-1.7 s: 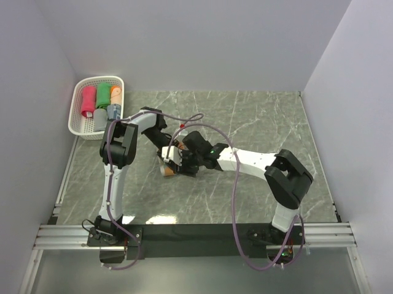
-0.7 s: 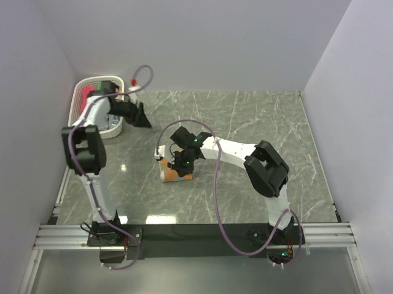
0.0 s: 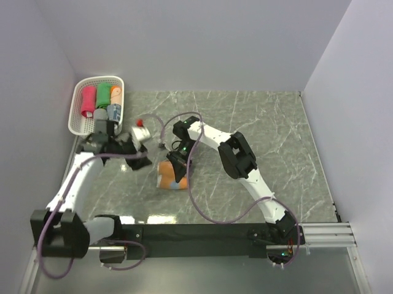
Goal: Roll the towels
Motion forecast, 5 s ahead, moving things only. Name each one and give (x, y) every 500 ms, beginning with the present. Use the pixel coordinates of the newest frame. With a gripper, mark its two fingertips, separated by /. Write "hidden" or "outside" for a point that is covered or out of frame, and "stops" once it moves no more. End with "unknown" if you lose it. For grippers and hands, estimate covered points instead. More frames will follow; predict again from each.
robot's left gripper: (147, 150)/(152, 163) (173, 176)/(172, 191) (174, 179)/(173, 188) (172, 182)/(172, 188) (172, 182)/(173, 187) (172, 178)/(173, 182) (170, 176)/(171, 178) (170, 176)/(171, 177) (169, 175)/(170, 176) (167, 174)/(168, 175) (165, 170)/(167, 173)
robot's right gripper: (178, 183)/(178, 183) (179, 183)/(179, 183) (179, 181)/(181, 182) (178, 178)/(182, 180) (187, 167)/(192, 169) (205, 140)/(210, 140) (206, 157)/(210, 149) (183, 175)/(181, 161) (177, 180)/(174, 171) (175, 177)/(173, 172) (175, 177)/(173, 173)

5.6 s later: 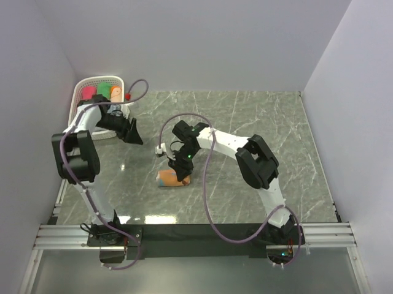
orange patterned towel: (173, 178) (176, 178) (176, 178) (177, 177) (177, 176) (178, 174) (175, 168) (162, 158) (101, 106) (83, 108) (86, 115)
robot's left gripper: (138, 137)/(143, 143) (151, 161)/(154, 178) (175, 165)/(174, 183) (176, 169)/(174, 183) (180, 170)/(178, 177) (178, 171)/(178, 177) (179, 170)/(180, 176) (160, 154)/(164, 157) (97, 103)/(104, 103) (76, 110)/(82, 109) (76, 113)/(83, 113)
robot's right gripper: (179, 180)/(179, 177) (181, 177)/(181, 176) (180, 175)/(181, 176) (181, 173)/(182, 173) (183, 172)/(184, 172) (199, 154)/(206, 155) (212, 146)/(221, 147) (221, 139)/(229, 140) (229, 139)/(238, 141) stops

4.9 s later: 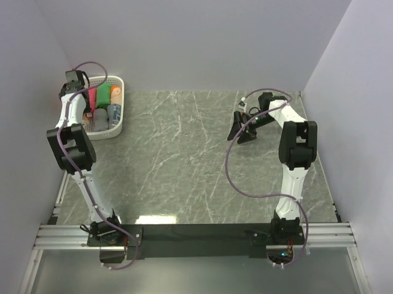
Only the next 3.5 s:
orange patterned towel: (86, 115) (89, 120) stops
robot's left gripper: (76, 113)/(82, 112) (81, 118)/(88, 119) (84, 120)/(91, 120) (88, 124)/(94, 124) (85, 126)/(97, 126) (81, 121)/(95, 122) (96, 93)/(116, 98) (153, 107)/(170, 113)
robot's right gripper: (228, 140)/(237, 143) (228, 139)/(237, 143) (229, 139)/(238, 142) (229, 140)/(238, 144) (229, 140)/(238, 143) (229, 138)/(237, 142) (230, 135)/(240, 137) (241, 125)/(256, 122)

